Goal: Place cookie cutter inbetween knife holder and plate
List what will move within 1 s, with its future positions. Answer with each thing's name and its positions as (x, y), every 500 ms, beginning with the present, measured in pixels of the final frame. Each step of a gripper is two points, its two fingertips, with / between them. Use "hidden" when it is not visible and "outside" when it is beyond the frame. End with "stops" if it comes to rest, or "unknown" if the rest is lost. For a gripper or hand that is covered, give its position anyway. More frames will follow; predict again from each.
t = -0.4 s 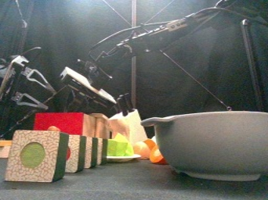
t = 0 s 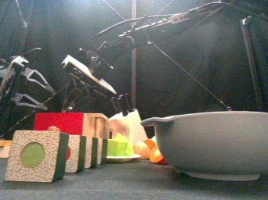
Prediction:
metal cookie cutter with handle: hidden (70, 102) (110, 89)
right gripper: (63, 111)/(67, 112) (67, 83)/(71, 85) (105, 73)/(109, 74)

